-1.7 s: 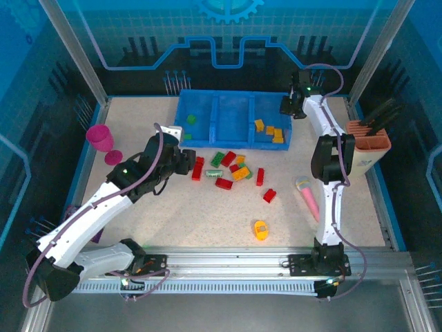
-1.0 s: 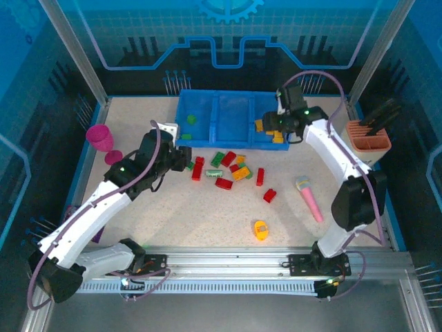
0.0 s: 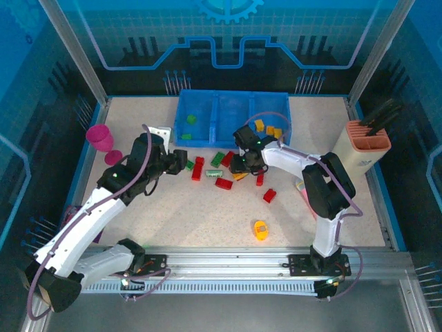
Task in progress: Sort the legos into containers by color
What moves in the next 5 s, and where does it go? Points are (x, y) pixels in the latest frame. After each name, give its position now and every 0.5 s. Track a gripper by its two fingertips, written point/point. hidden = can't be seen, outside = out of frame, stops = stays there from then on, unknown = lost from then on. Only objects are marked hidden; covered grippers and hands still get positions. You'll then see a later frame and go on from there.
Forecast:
long yellow lego brick: (240, 174) (254, 153) (268, 132) (266, 125) (262, 134) stops
robot's left gripper: (167, 151)/(182, 153) (166, 151)/(182, 153) (171, 158)/(187, 158) (200, 186)/(214, 181) (220, 186)/(234, 178) (216, 187)/(231, 179) (217, 188)/(232, 180) (216, 191)/(223, 188) (225, 156)/(232, 155) (232, 126)/(239, 125) (224, 119)/(231, 119)
robot's right gripper: (235, 170)/(245, 169) (242, 169)/(246, 169) (268, 125)/(273, 125) (265, 116)/(270, 115) (260, 115)/(272, 114) (260, 109)/(272, 108) (259, 116)/(271, 114) (262, 122)/(275, 120) (264, 148)/(276, 148) (257, 164)/(269, 164) (254, 169)/(265, 169)

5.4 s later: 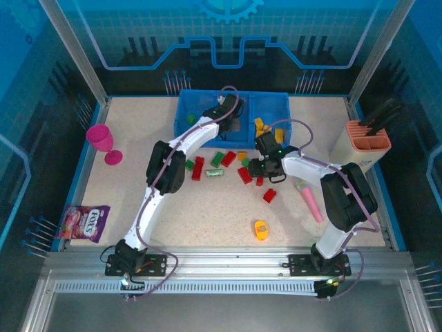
red lego brick: (260, 176) (261, 177) (264, 172) hidden hidden hidden (228, 137) stops
red lego brick: (197, 172) (197, 172) (197, 172) (197, 172) (197, 172) hidden hidden hidden hidden (224, 120) hidden
robot's left gripper: (225, 123)/(231, 123) (225, 123)/(237, 123) (216, 103)/(232, 104) (177, 159)/(194, 159) (173, 184)/(189, 182) (183, 184)/(198, 182) (192, 177)/(206, 176) (193, 177)/(200, 177) (201, 163)/(208, 163) (228, 122)/(235, 123) (234, 128)/(243, 128)
robot's right gripper: (253, 172)/(264, 171) (257, 175)/(266, 175) (262, 176)/(267, 176) (246, 123)/(250, 122) (226, 115)/(231, 113) (224, 123)/(231, 119) (226, 121)/(235, 116) (245, 139)/(258, 134) (264, 168)/(278, 166) (267, 187)/(284, 187) (265, 195)/(282, 200)

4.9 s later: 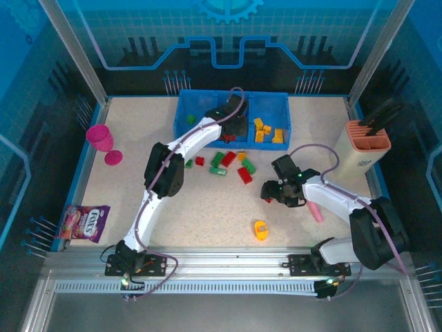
short red lego brick: (269, 195) (269, 195) hidden hidden (271, 191) (265, 171) hidden hidden hidden hidden (224, 124)
robot's left gripper: (234, 128)/(242, 129) (231, 127)/(243, 128) (229, 126)/(243, 128) (222, 129)/(236, 131) (217, 129)/(232, 132) (201, 138)/(218, 141) (179, 162)/(198, 164) (180, 173)/(199, 174) (189, 162)/(206, 164) (197, 156)/(212, 158) (194, 155)/(209, 156)
robot's right gripper: (266, 195)/(284, 199) (263, 195)/(278, 200) (270, 198)/(278, 199) (263, 195)/(277, 194) (264, 189)/(275, 187) (266, 185)/(273, 184) (239, 132)/(246, 129) (226, 124)/(232, 120) (224, 129)/(233, 124) (227, 128)/(238, 122) (247, 159)/(258, 153)

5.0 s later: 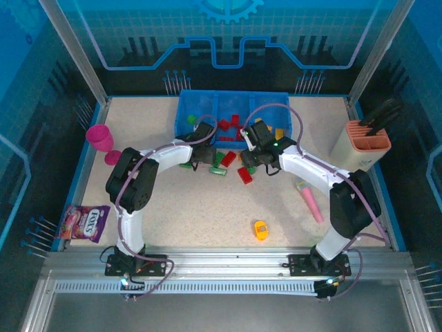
green lego brick: (249, 165) (249, 165) (249, 165) hidden hidden (251, 166) (255, 165) hidden hidden hidden (198, 131)
robot's left gripper: (195, 155)/(209, 156) (195, 157)/(207, 159) (198, 160)/(205, 161) (204, 139)/(212, 140) (227, 124)/(235, 125) (233, 120)/(243, 121) (231, 121)/(244, 123) (194, 108)/(212, 110) (163, 155)/(182, 154) (160, 179)/(179, 177) (166, 174)/(184, 171)
robot's right gripper: (247, 158)/(258, 153) (250, 164)/(261, 159) (252, 165)/(264, 160) (246, 168)/(259, 163) (243, 166)/(253, 162) (245, 163)/(250, 161) (250, 159)/(255, 157) (240, 133)/(245, 131) (199, 111)/(204, 108) (194, 125)/(198, 120) (193, 129)/(200, 121)

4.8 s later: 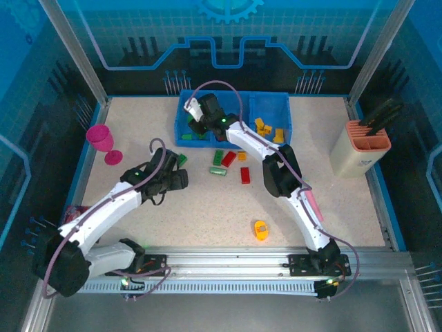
green lego brick: (180, 160) (180, 160) (180, 160) (180, 160) (180, 160) hidden hidden hidden hidden (193, 135) (193, 136)
robot's left gripper: (163, 180)/(182, 178) (170, 163)/(186, 160) (169, 158)/(185, 156) (174, 156)/(190, 154) (176, 163)/(190, 161) (179, 165)/(187, 165) (186, 158)/(194, 158) (191, 130)/(200, 130) (194, 127)/(203, 127) (192, 124)/(202, 123) (178, 126)/(190, 125)
robot's right gripper: (191, 124)/(197, 118) (202, 120)/(214, 107) (236, 161)/(251, 151) (240, 168)/(257, 160) (240, 168)/(256, 159) (233, 168)/(248, 159) (218, 165)/(230, 155) (209, 164)/(219, 152) (211, 173)/(219, 161) (216, 173)/(220, 165) (218, 175)/(221, 170)

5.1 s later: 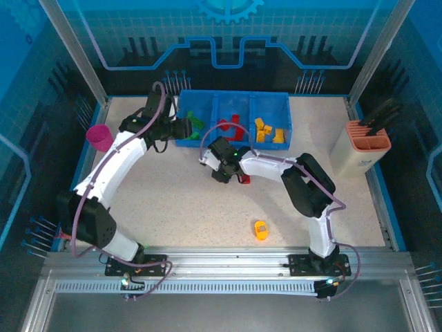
shiny light green lego brick: hidden (214, 160) (197, 133) (192, 127) hidden hidden (201, 117) hidden (201, 117) stops
robot's left gripper: (175, 129)/(188, 129) (165, 141)/(178, 140) (158, 157)/(171, 156) (158, 174)/(172, 172) (167, 184)/(180, 183) (183, 173)/(197, 172) (200, 154)/(214, 158) (209, 151)/(222, 156) (212, 156)/(224, 161) (215, 159)/(223, 162) (216, 162)/(221, 164)
robot's right gripper: (218, 175)/(221, 171) (212, 163)/(215, 159) (194, 137)/(198, 133) (187, 128)/(190, 123) (190, 129)/(194, 122) (193, 131)/(198, 122) (219, 137)/(230, 125) (248, 172)/(261, 164) (255, 179)/(268, 173) stops

